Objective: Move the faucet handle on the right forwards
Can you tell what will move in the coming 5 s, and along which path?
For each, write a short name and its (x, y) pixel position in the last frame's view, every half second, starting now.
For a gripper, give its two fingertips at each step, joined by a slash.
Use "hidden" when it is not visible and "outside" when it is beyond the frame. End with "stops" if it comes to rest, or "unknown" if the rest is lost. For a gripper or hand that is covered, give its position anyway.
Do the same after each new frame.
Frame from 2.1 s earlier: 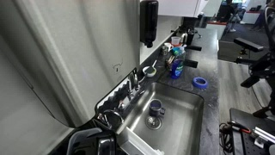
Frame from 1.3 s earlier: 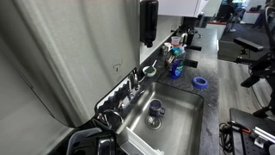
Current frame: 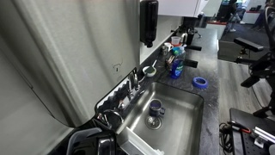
gripper: (245, 88)/(257, 115) (245, 88)/(257, 115) (245, 88)/(257, 115) (245, 88)/(257, 115) (245, 88)/(257, 115) (245, 88)/(257, 115) (245, 88)/(257, 115) (245, 88)/(257, 115) (245, 88)/(257, 115) (239, 83)/(249, 109) (227, 74)/(231, 92)

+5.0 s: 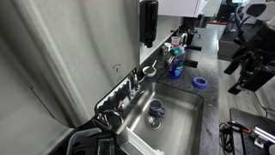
gripper: (227, 74)/(231, 92) (216, 70)/(216, 83) (212, 69)/(210, 82) (216, 65)/(213, 82) (216, 62)/(215, 80) (216, 62)/(214, 80) (203, 55)/(198, 68) (193, 58)/(187, 68) (192, 60)/(186, 70) (189, 62)/(185, 72) (178, 63)/(178, 73)

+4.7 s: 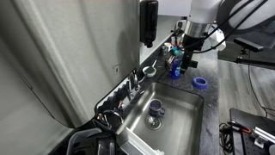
gripper: (185, 63)/(182, 73) (175, 63)/(176, 73) (175, 63)/(176, 73) (171, 63)/(174, 73) (167, 64)/(172, 73) (164, 62)/(170, 71) (164, 62)/(170, 71) (160, 67)/(167, 76) (154, 71)/(161, 80) (151, 71)/(157, 80) (149, 71)/(155, 80)

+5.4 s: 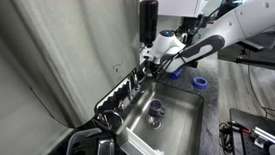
gripper: (147, 70)/(153, 79) (145, 69)/(151, 78) (145, 71)/(151, 79) (146, 73)/(153, 81) (146, 74)/(153, 82) (147, 74)/(154, 82) (147, 74)/(154, 82) (149, 76)/(157, 84) (150, 78)/(158, 85) stops

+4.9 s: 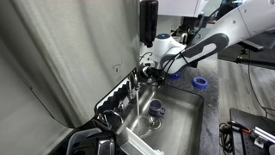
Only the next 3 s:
gripper: (150, 80)/(159, 87) (151, 81)/(160, 88) (152, 81)/(161, 89) (153, 80)/(162, 87) (161, 73)/(171, 80) (175, 66)/(184, 73) (185, 63)/(192, 71)

